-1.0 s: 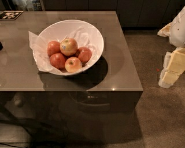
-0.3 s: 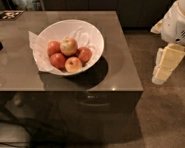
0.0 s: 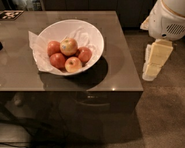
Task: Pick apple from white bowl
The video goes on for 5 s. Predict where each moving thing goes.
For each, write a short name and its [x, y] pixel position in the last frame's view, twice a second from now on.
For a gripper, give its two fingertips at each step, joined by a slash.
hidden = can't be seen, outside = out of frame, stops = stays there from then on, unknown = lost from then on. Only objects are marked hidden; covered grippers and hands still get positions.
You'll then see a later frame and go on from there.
robot gripper: [148, 79]/[142, 27] [135, 71]/[128, 20] [128, 64]/[124, 15] [117, 53]/[115, 6] [105, 46]/[106, 3] [95, 46]/[97, 6] [83, 48]/[86, 12] [80, 48]/[83, 13] [76, 51]/[78, 16] [71, 55]/[74, 23] [70, 56]/[72, 28]

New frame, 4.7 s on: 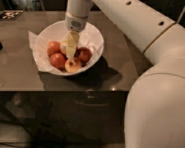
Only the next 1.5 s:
robot gripper: [70, 57]/[72, 25] [70, 55]/[72, 30] [70, 54]/[71, 35] [69, 53]/[71, 38]

